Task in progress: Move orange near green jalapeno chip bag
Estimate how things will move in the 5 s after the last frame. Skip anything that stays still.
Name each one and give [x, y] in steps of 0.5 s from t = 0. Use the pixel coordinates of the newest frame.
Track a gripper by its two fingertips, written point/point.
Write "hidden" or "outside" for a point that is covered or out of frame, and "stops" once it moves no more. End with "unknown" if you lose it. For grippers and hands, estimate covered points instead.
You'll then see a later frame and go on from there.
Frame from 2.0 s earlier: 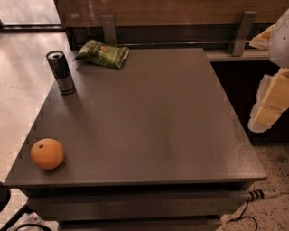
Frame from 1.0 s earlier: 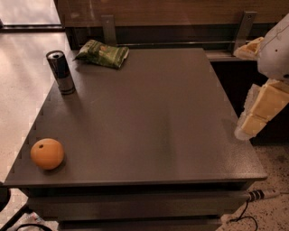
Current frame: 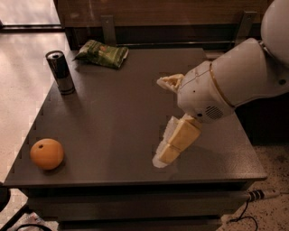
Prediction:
robot gripper: [157, 82]/[156, 164] [141, 87]/[134, 163] [137, 87]/[128, 160] [121, 94]/[110, 165] [103, 101]/[92, 172] [85, 106]/[75, 181] [70, 110]/[61, 186] [58, 123]/[51, 178] [45, 136]/[40, 171] [43, 137]/[39, 170] [42, 139]/[37, 171]

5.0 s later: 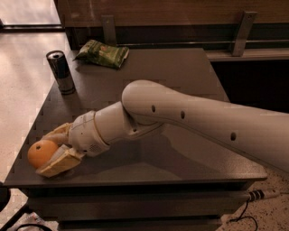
orange: [44, 156] [53, 146] [76, 121] [101, 95] [121, 75] [130, 69] [133, 64] [134, 59] [137, 51] [141, 49] [142, 53]
robot gripper: [42, 139]/[37, 171] [50, 131]/[47, 161] [75, 108]/[70, 134] [101, 85]/[94, 107] [123, 67]/[114, 85] [131, 61]/[122, 78] [135, 56]/[126, 72] [136, 52]/[127, 67] [139, 45]/[130, 58] [142, 44]/[134, 56] [143, 48]/[134, 60]

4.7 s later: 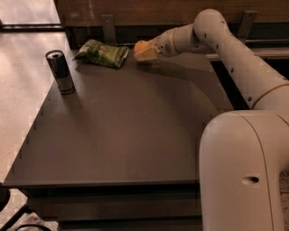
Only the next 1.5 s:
orange: [142, 49] [142, 55] [138, 60] [137, 60]
robot gripper: [144, 44]/[135, 55] [143, 50]/[134, 62] [140, 54]/[131, 67] [139, 54]/[129, 68]

